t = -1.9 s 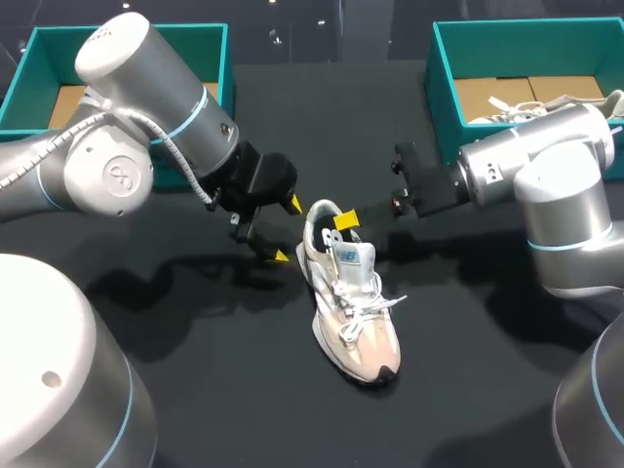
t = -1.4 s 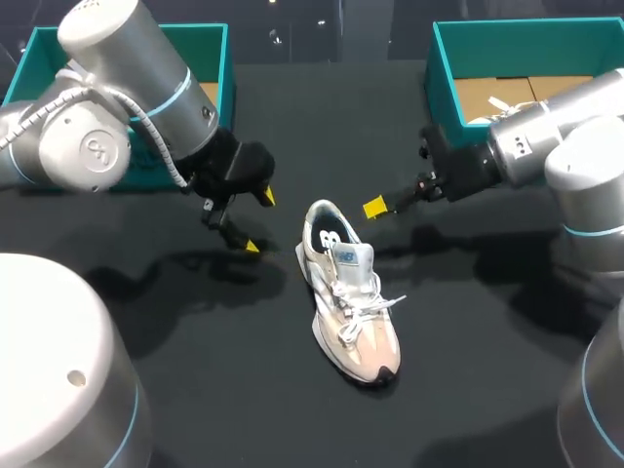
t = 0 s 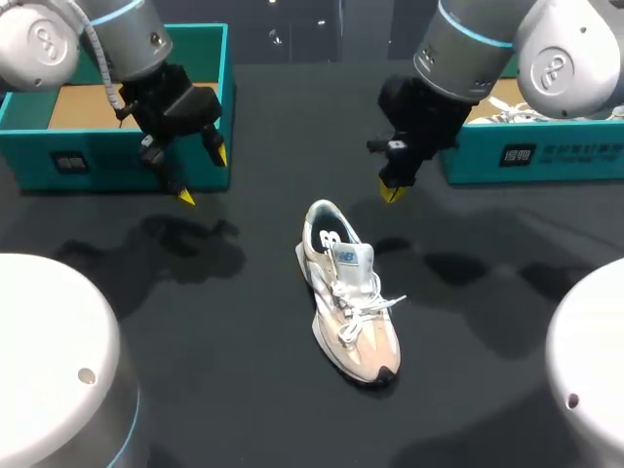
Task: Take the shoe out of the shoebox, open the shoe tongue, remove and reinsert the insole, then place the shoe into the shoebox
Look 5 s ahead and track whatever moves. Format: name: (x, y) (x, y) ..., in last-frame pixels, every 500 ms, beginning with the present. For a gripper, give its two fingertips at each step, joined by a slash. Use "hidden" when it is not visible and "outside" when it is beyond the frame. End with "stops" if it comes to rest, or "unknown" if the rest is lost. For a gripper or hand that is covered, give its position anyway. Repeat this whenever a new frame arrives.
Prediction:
robot's left gripper: (218, 168)/(190, 204) (191, 156)/(154, 189) (188, 155)/(151, 189) (188, 155)/(150, 188) (180, 146)/(142, 179) (176, 143)/(139, 176) stops
robot's right gripper: (384, 201)/(384, 201) (339, 222)/(339, 222) (328, 224)/(328, 224) (326, 237)/(326, 237) (331, 246)/(332, 246) (329, 237)/(329, 237) (338, 251)/(338, 251) (348, 251)/(348, 251) (346, 263)/(346, 263) (344, 255)/(344, 255) (332, 267)/(351, 259)

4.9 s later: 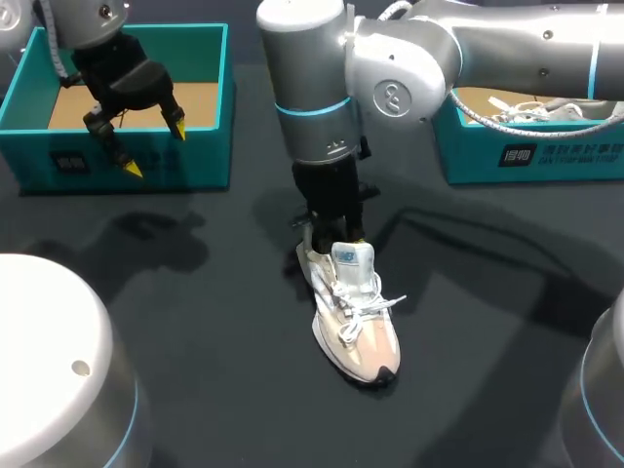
robot's right gripper: (335, 265)/(350, 259) (320, 274)/(361, 259) (317, 275)/(366, 258) (324, 277)/(374, 260) (329, 294)/(382, 279) (345, 306)/(387, 297) (349, 285)/(369, 278) (333, 269)/(349, 262) (336, 263)/(351, 256) (339, 261)/(353, 254) (334, 242)/(349, 223)

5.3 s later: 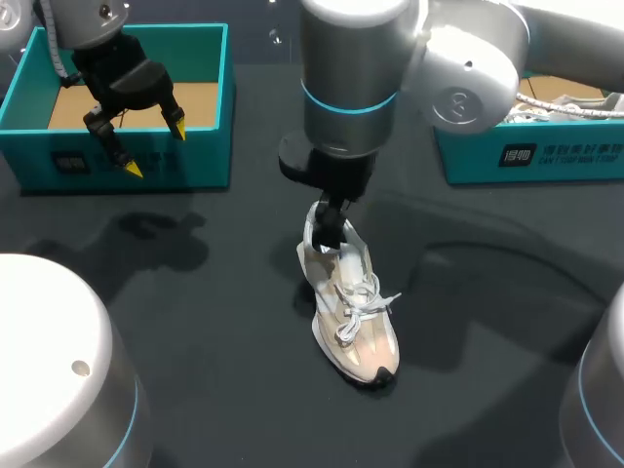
beige and white sneaker: (347, 296) (347, 296) (347, 296) (347, 296) (347, 296) (347, 296) (351, 291) (358, 283) (384, 238) (410, 201) (464, 122)
robot's right gripper: (332, 248)/(349, 208) (327, 237)/(320, 190) (326, 230)/(304, 187) (328, 232)/(309, 192) (326, 242)/(311, 207) (322, 241)/(312, 215) (320, 235)/(317, 226) (337, 219)/(334, 211) (364, 160)/(360, 152) (373, 148)/(369, 139) (435, 49)/(430, 41)

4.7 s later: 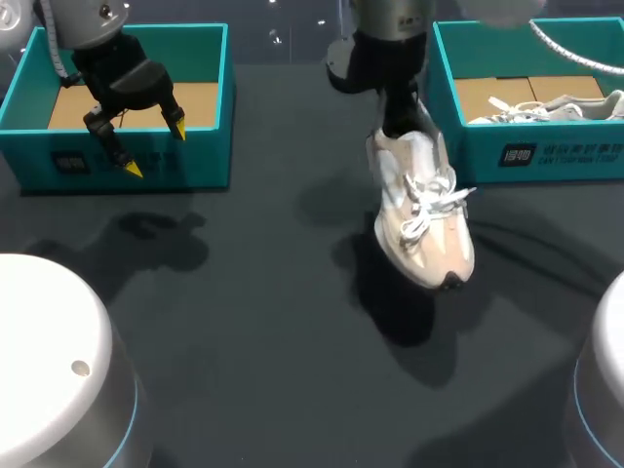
beige and white sneaker: (419, 190) (493, 76) (504, 46) (559, 22) (592, 12) (601, 19) (598, 21) (593, 21) (588, 21) (578, 25) (567, 29)
robot's right gripper: (392, 123)/(389, 114) (463, 9)/(459, 1) outside outside outside outside outside (622, 0)/outside outside outside outside

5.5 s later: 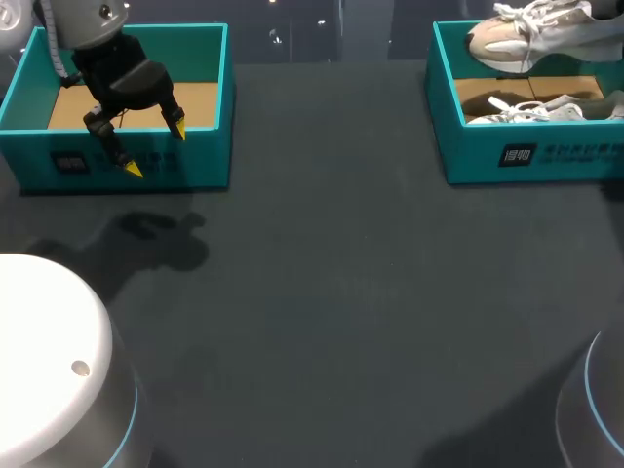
beige and white sneaker: (556, 33) (544, 43) (538, 53) (532, 63) (527, 72) stops
robot's left gripper: (176, 142)/(139, 175) (176, 142)/(139, 175) (176, 142)/(139, 175) (176, 142)/(139, 175) (176, 142)/(139, 175) (176, 142)/(139, 175) (176, 142)/(139, 175) (176, 142)/(139, 175) (176, 142)/(139, 175) (176, 142)/(139, 175) (168, 131)/(137, 166)
robot's right gripper: outside (616, 36)/outside (612, 45)/(622, 43) (597, 54)/(606, 51) (588, 66)/(597, 63) (584, 74)/(592, 72) (585, 82)/(593, 80) (586, 76)/(595, 73) (574, 79)/(594, 73) (566, 70)/(607, 59) (571, 51)/(614, 42)

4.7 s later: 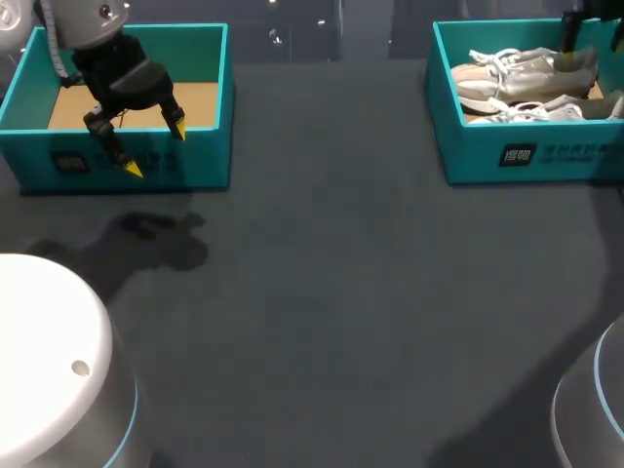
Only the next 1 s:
robot's left gripper: (176, 142)/(139, 175) (148, 121)/(125, 156) (110, 102)/(112, 138)
robot's right gripper: (568, 61)/(610, 51) (570, 47)/(614, 38) (574, 47)/(619, 37)

